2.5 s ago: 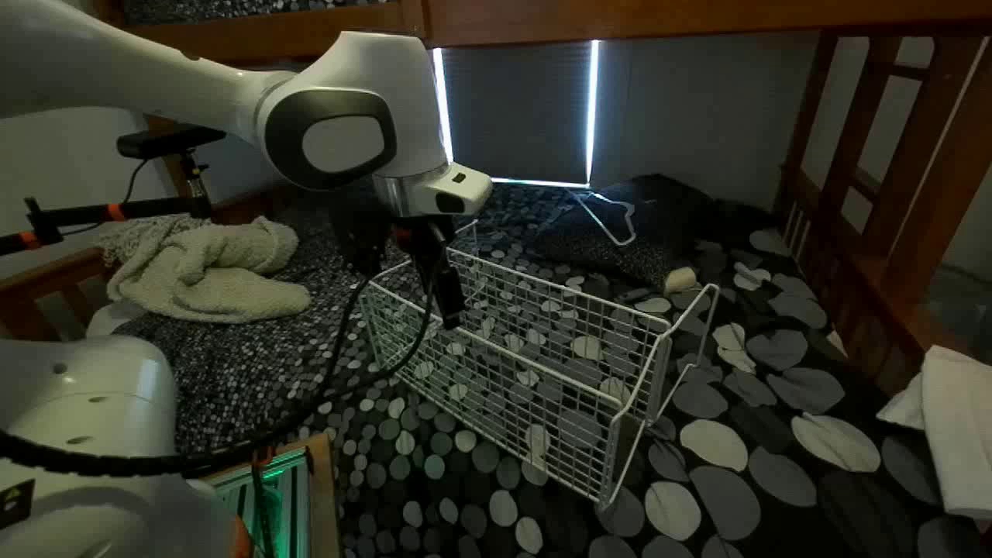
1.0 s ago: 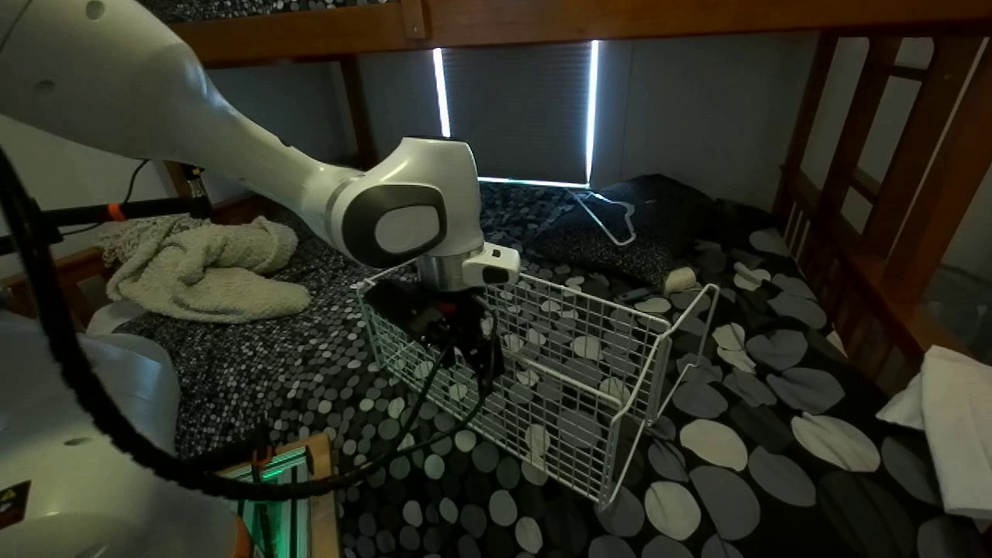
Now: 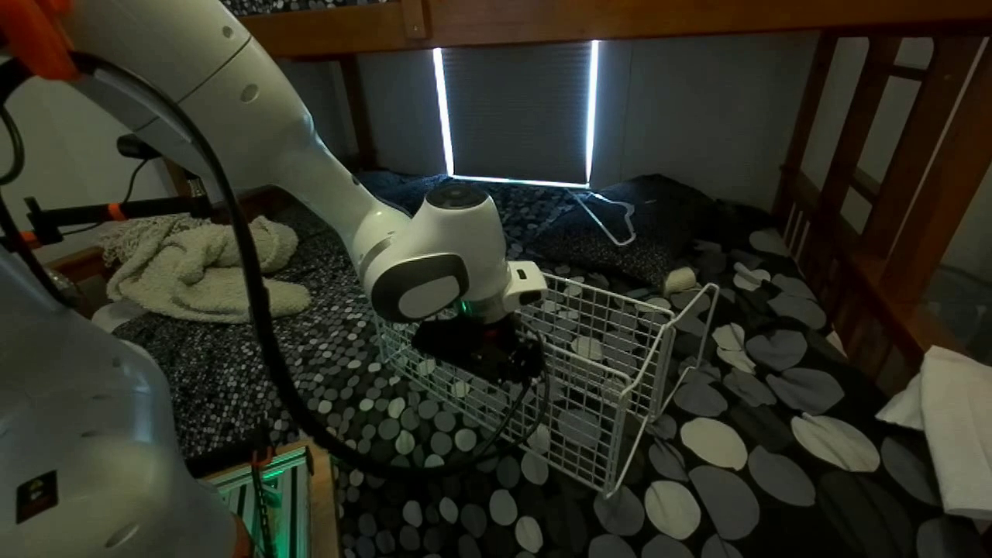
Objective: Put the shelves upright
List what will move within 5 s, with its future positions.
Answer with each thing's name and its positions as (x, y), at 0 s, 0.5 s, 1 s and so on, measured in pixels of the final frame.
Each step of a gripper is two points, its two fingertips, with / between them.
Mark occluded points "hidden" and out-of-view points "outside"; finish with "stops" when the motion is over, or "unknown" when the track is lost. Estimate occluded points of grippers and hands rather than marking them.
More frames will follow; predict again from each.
white wire shelf rack: (539, 349) (543, 344) (544, 335) (546, 334) (548, 330) (553, 310) (556, 286) (560, 255) (567, 237) (573, 231) (572, 226)
gripper: (525, 381)/(482, 364) (528, 362)/(484, 348) (538, 336)/(494, 328) (542, 355)/(498, 346) (546, 334)/(502, 328) (565, 284)/(521, 285) (584, 259)/(540, 263) (595, 215)/(554, 224) (605, 193)/(566, 203) (606, 178)/(569, 191) (614, 180)/(577, 192)

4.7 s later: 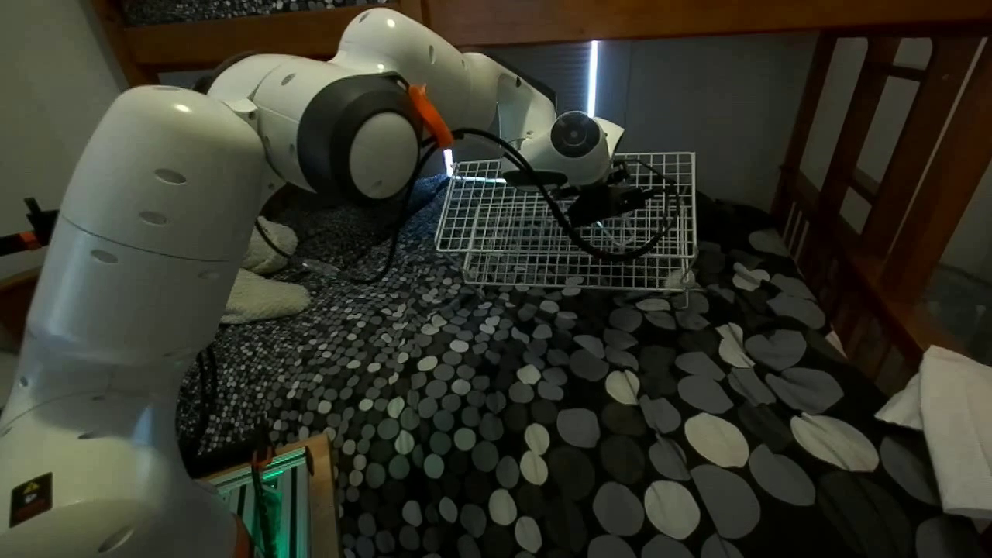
white wire shelf rack: (575, 229) (570, 223) (569, 220) (566, 225) (561, 225) (563, 230) (574, 247) (585, 265) (590, 273) stops
gripper: (613, 183)/(576, 196) (608, 171)/(572, 183) (605, 169)/(575, 177) (600, 174)/(576, 177) (581, 170)/(577, 170) (557, 156)/(557, 156) (565, 163)/(565, 163) (582, 169)/(582, 169) (582, 169)/(580, 168) (567, 162)/(552, 158) (558, 138)/(533, 139)

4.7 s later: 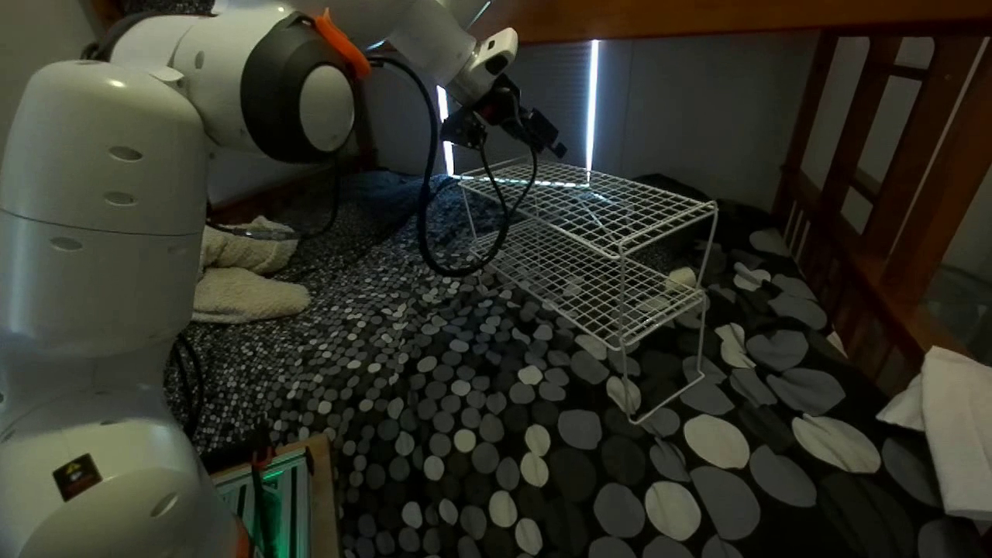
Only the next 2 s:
gripper: (565, 153)/(545, 150) (556, 138)/(532, 139) (553, 155)/(529, 157) (527, 163)/(504, 166) (504, 155)/(482, 159)

